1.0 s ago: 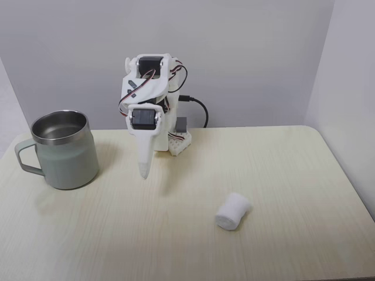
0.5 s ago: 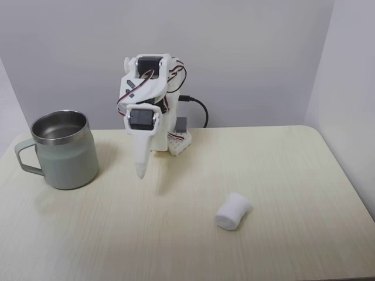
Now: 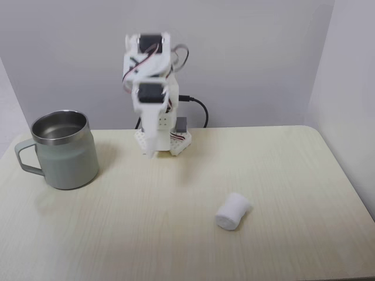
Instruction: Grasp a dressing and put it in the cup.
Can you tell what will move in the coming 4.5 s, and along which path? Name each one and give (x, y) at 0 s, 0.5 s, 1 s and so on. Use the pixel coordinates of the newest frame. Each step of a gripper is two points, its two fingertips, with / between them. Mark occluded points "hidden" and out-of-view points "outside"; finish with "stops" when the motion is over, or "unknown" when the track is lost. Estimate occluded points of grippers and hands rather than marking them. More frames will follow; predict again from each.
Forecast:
white gauze roll: (233, 211) (231, 210) (229, 209) (223, 199) (181, 146) (79, 96) (64, 110) (57, 118) hidden hidden
white robot gripper: (150, 158)/(151, 154) (181, 180)/(175, 172) (211, 201)/(200, 190) (231, 208)/(214, 195) (182, 155)/(173, 146) (65, 107)/(79, 101) (50, 117)/(65, 112) (43, 125)/(60, 119) (34, 128)/(59, 123) (29, 131)/(59, 125)

